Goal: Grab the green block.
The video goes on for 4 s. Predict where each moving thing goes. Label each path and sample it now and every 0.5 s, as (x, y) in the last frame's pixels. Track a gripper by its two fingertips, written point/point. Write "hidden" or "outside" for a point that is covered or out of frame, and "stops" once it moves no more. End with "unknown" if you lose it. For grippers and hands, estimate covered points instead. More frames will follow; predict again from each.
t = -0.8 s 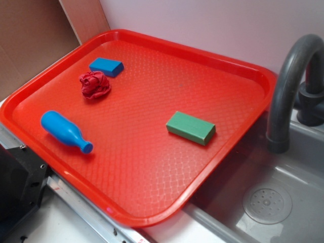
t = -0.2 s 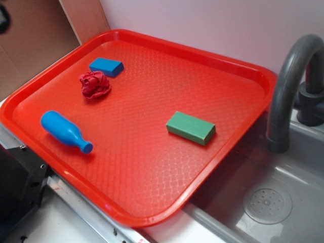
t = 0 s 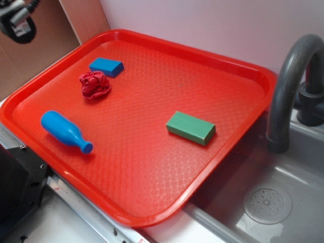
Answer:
green block: (191, 128) (191, 128) (191, 128) (191, 128) (191, 128) (199, 127) (204, 127) (165, 108) (89, 15)
robot's right gripper: (6, 22)/(26, 37) (77, 39)/(88, 65) (133, 50)/(123, 82) (165, 75)/(146, 105) (191, 102)/(169, 131) (211, 124)/(187, 153) (216, 132)/(199, 154) (172, 102)/(166, 118) (89, 26)/(93, 35)

